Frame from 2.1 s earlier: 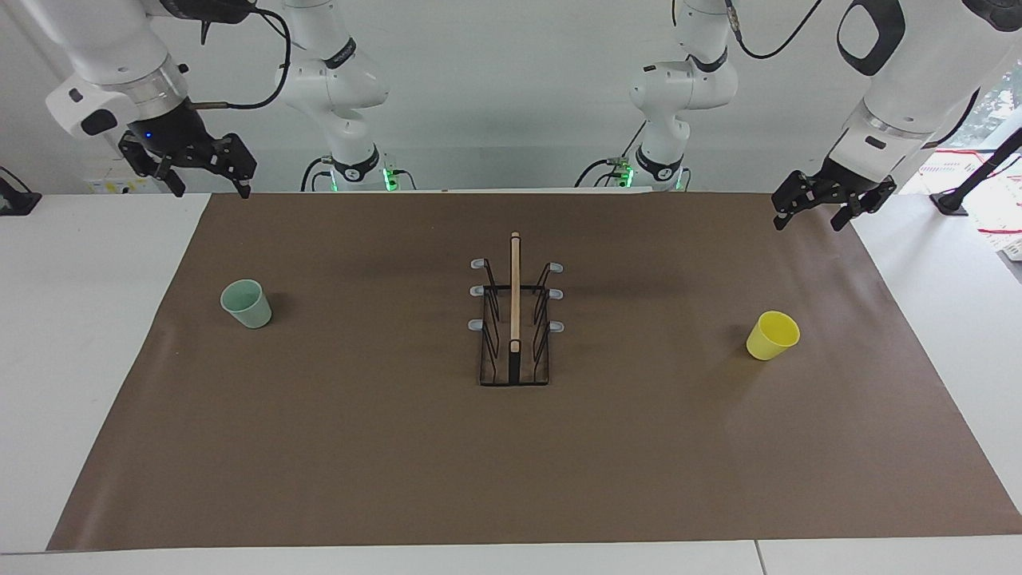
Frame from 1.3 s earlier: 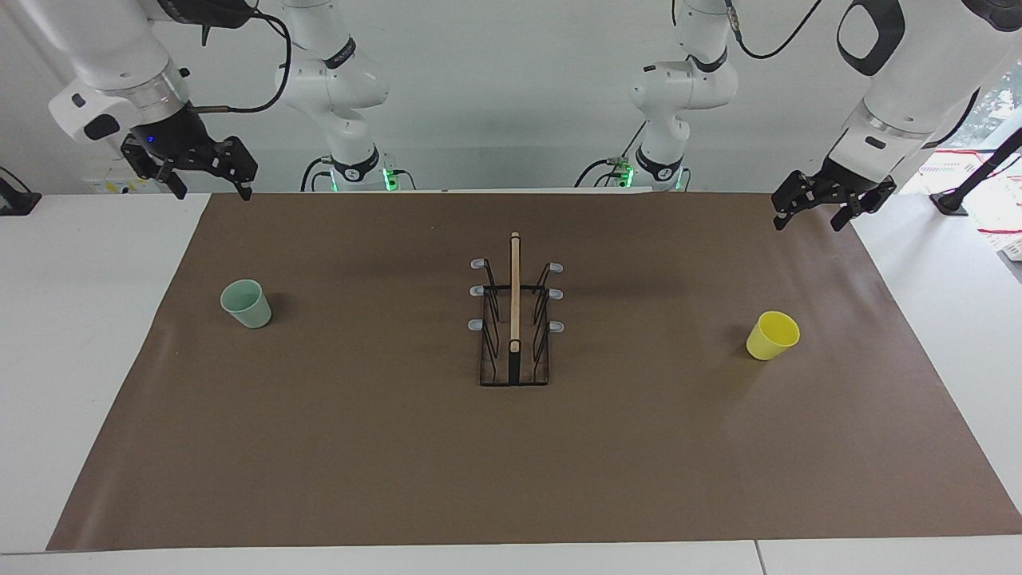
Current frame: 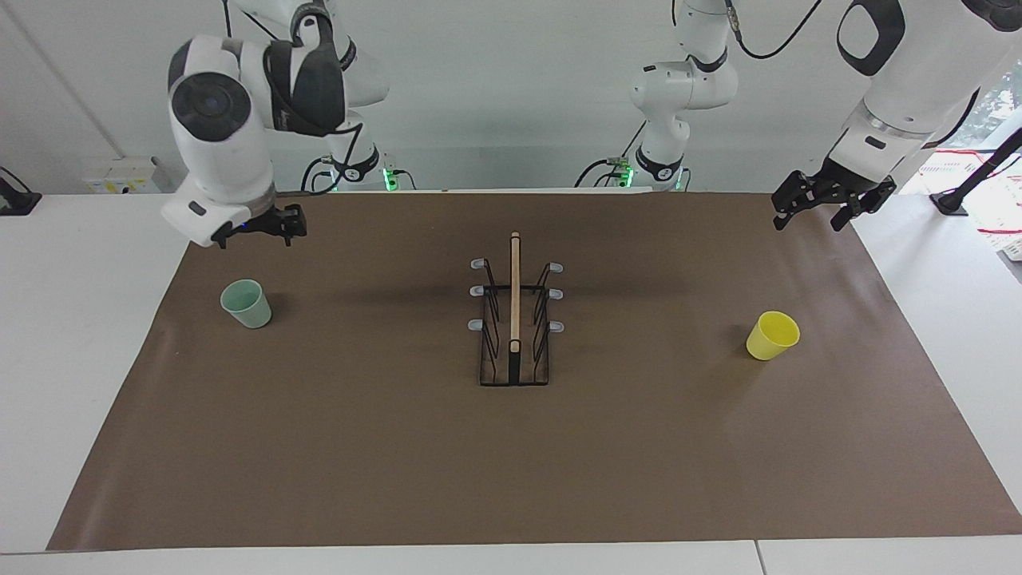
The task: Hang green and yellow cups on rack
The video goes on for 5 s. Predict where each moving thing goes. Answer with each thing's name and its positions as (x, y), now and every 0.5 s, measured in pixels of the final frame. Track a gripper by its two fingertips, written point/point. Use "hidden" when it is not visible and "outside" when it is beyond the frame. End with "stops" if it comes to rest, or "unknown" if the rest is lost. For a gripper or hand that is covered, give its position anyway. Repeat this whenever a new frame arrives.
green cup: (246, 303) (246, 303) (246, 303) (246, 303) (246, 303) (246, 303) (245, 303) (244, 301) (241, 300) (241, 296) (247, 277)
yellow cup: (773, 335) (773, 335) (773, 335) (773, 335) (773, 335) (773, 335) (773, 335) (772, 336) (768, 337) (747, 350) (770, 339)
robot's left gripper: (783, 226)/(836, 226) (781, 226)/(834, 226) (792, 240)/(833, 231) (809, 293)/(827, 268) (828, 348)/(821, 310) (832, 365)/(818, 325) (810, 364)/(795, 325) (794, 364)/(773, 327) (774, 371)/(754, 334) (753, 374)/(741, 348) (779, 367)/(768, 344)
robot's right gripper: (224, 241)/(284, 240) (271, 281)/(309, 252) (299, 314)/(309, 274) (300, 324)/(299, 284) (279, 326)/(281, 288) (263, 329)/(267, 292) (254, 327)/(258, 292) (244, 326)/(250, 291) (239, 323)/(244, 297) (234, 319)/(248, 296) (232, 290)/(260, 273)

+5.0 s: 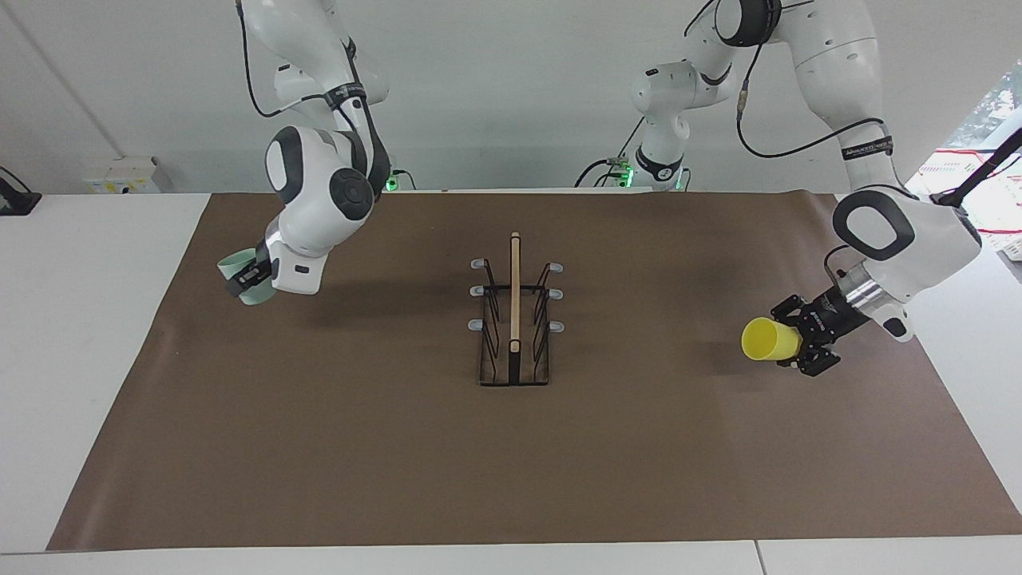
green cup: (246, 276) (281, 283) (341, 251) (406, 200) (436, 207) (453, 220) (467, 237) (474, 249) (481, 258) (482, 267) (489, 278)
yellow cup: (771, 340) (719, 303) (635, 280) (581, 258) (566, 256) (556, 266) (550, 281) stops
robot's left gripper: (778, 367)/(767, 345) (730, 336)/(731, 314) (646, 311)/(655, 290) (595, 286)/(610, 267) (578, 286)/(594, 267) (565, 283)/(588, 257) (581, 269)/(616, 241) (671, 282)/(716, 267) (748, 277)/(795, 272) (786, 227)/(837, 224) (784, 216)/(837, 214)
robot's right gripper: (233, 291)/(260, 273) (260, 291)/(293, 276) (330, 261)/(360, 241) (402, 220)/(426, 188) (439, 221)/(457, 184) (464, 244)/(478, 209) (472, 257)/(485, 225) (481, 273)/(493, 242) (482, 274)/(494, 244) (482, 281)/(494, 252) (471, 286)/(485, 245)

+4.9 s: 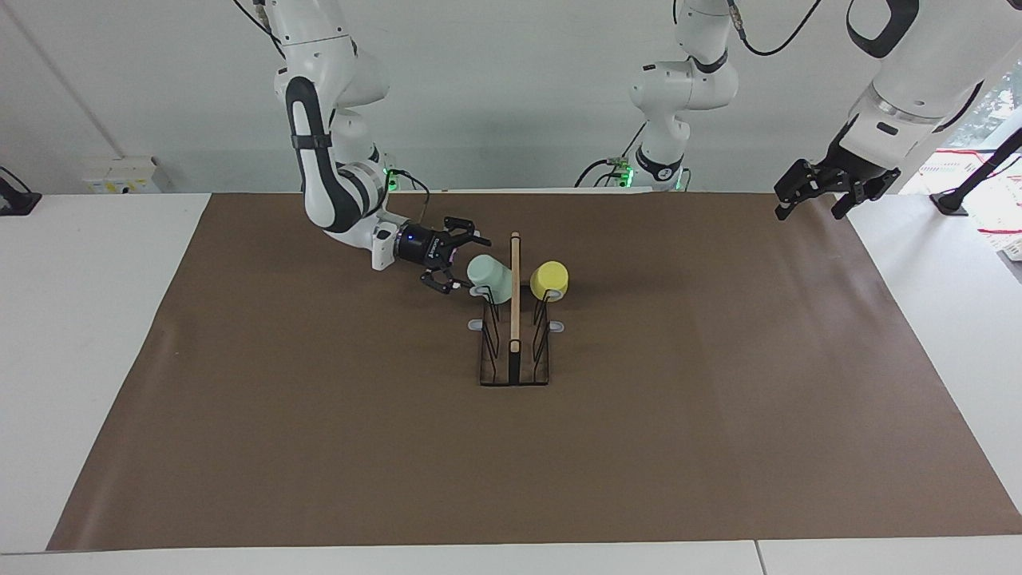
robot's right gripper: (476, 285)/(491, 246) (386, 292)/(398, 249) (311, 291)/(324, 243) (250, 277)/(287, 234) (235, 210)/(292, 192) (227, 207)/(285, 199) (203, 209)/(262, 206) (195, 210)/(254, 207) (190, 214)/(250, 211) stops

